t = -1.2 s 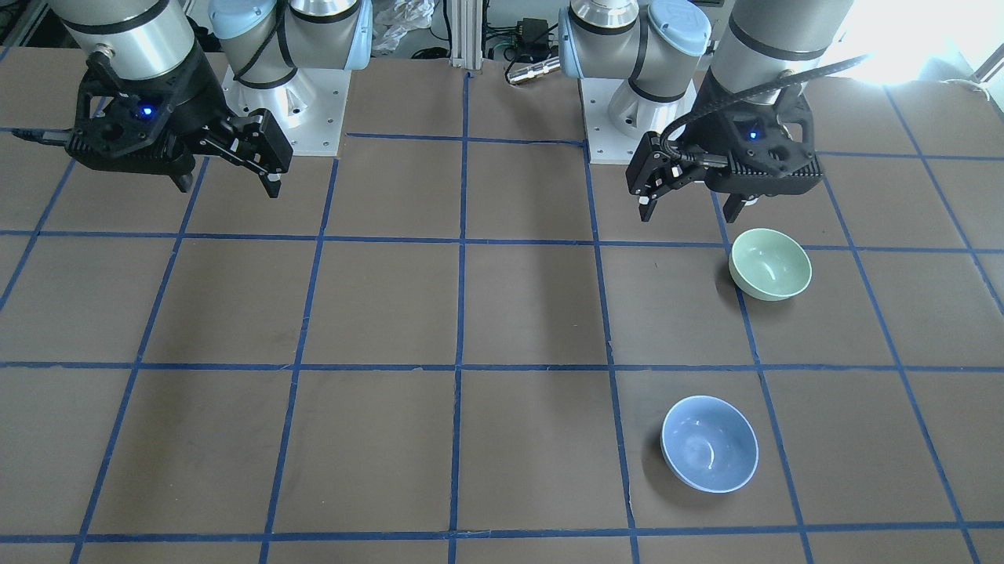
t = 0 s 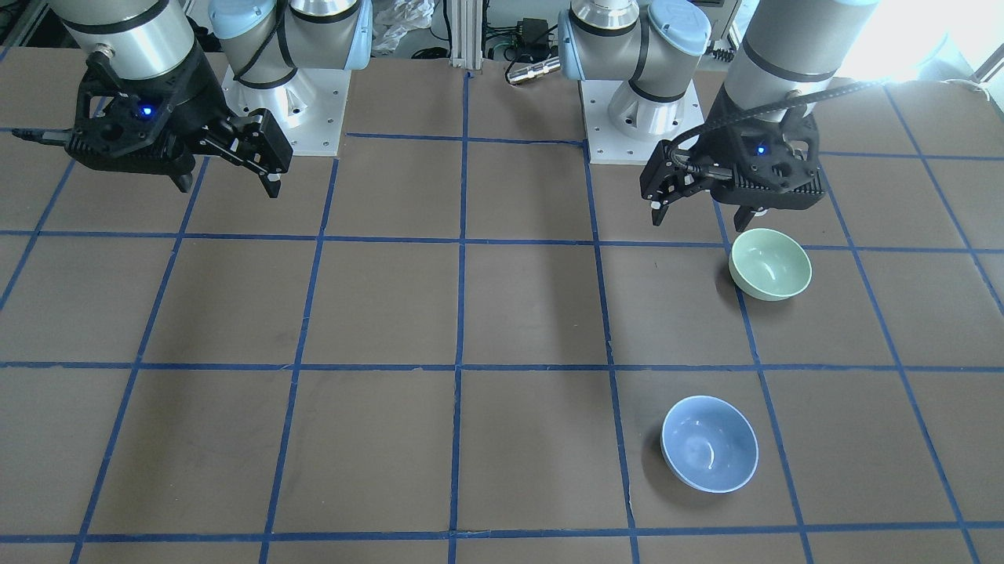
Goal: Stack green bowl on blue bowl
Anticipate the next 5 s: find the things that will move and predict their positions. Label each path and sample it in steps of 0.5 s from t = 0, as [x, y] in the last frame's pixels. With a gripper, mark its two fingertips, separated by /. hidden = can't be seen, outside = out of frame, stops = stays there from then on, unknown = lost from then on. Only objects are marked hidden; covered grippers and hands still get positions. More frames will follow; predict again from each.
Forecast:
green bowl: [770, 265] [770, 265] [770, 265] [770, 265] [770, 265] [770, 265] [783, 280] [800, 300] [804, 326] [772, 368] [740, 409]
robot's left gripper: [732, 227]/[657, 221] [781, 252]/[712, 247] [821, 259]/[761, 250] [845, 256]/[792, 246] [841, 267]/[793, 257] [821, 279]/[784, 270] [799, 277]/[796, 277] [823, 282]/[821, 282] [845, 339]/[842, 339] [787, 404]/[784, 404] [763, 437]/[761, 437]

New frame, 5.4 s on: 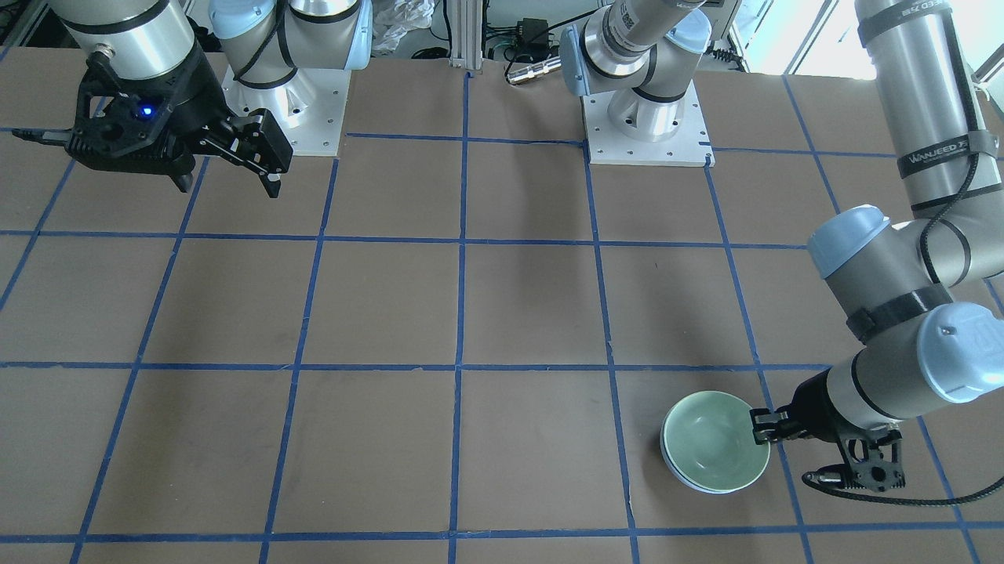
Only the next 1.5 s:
robot's left gripper: [759, 438]/[756, 438] [777, 427]/[729, 426] [734, 339]/[664, 338] [707, 231]/[630, 227]

